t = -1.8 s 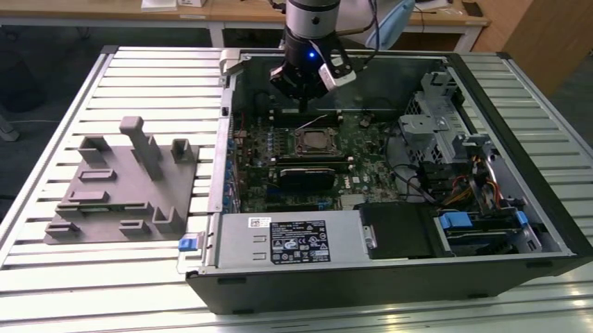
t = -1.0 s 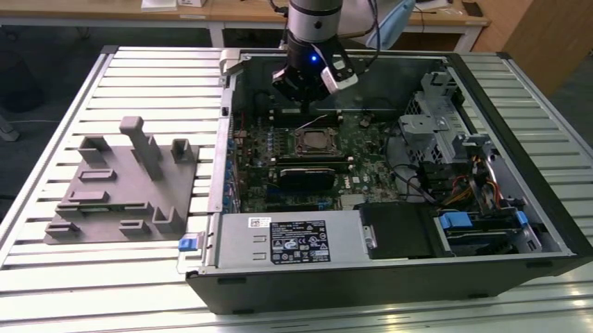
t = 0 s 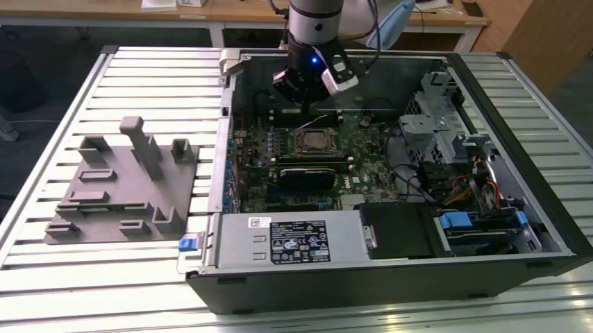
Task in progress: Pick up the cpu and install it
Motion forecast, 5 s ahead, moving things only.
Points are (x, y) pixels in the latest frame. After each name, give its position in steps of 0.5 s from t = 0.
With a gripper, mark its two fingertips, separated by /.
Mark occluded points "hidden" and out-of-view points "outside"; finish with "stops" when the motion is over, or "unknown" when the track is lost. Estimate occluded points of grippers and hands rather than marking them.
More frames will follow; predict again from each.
gripper: (304, 118)/(304, 118) (304, 119)/(304, 119) (305, 120)/(305, 120) (306, 121)/(306, 121) (308, 121)/(307, 121) (309, 121)/(308, 121) (310, 121)/(310, 121) (311, 122)/(311, 122) stops

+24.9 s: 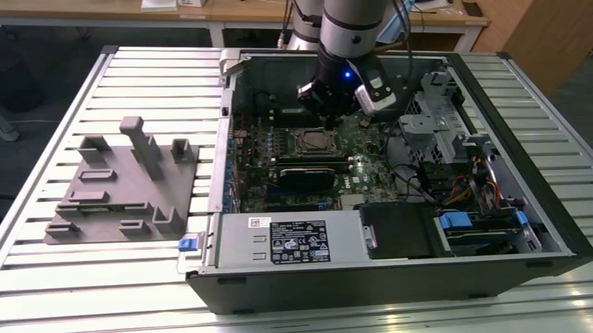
gripper: (328, 131)/(327, 131) (328, 132)/(327, 132) (328, 134)/(327, 134) (328, 136)/(328, 136) (328, 139)/(328, 139) (325, 140)/(325, 140) (324, 141)/(323, 141) (322, 144)/(322, 144) (318, 145)/(317, 145) (317, 147)/(317, 147) (312, 149)/(312, 149)

